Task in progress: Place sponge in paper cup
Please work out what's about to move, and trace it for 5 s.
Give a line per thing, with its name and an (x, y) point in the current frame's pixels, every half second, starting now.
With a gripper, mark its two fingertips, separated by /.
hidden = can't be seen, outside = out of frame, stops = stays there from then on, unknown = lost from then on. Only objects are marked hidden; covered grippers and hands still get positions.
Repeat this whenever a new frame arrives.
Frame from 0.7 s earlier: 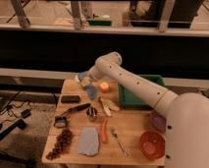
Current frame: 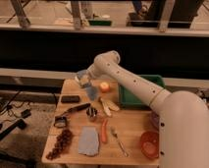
blue sponge: (84, 78) (82, 78) (81, 77) (80, 75) (80, 74) (79, 73) (80, 73) (83, 73) (82, 73) (80, 73) (80, 73)
robot's right gripper: (83, 78)/(86, 76) (82, 78)/(85, 76) (80, 76)/(83, 74) (80, 74)/(82, 72) (78, 73)/(81, 71) (78, 72)/(81, 70) (79, 72)/(82, 69) (82, 72)/(85, 70) (82, 72)/(84, 70) (79, 72)/(82, 70) (78, 73)/(82, 69)

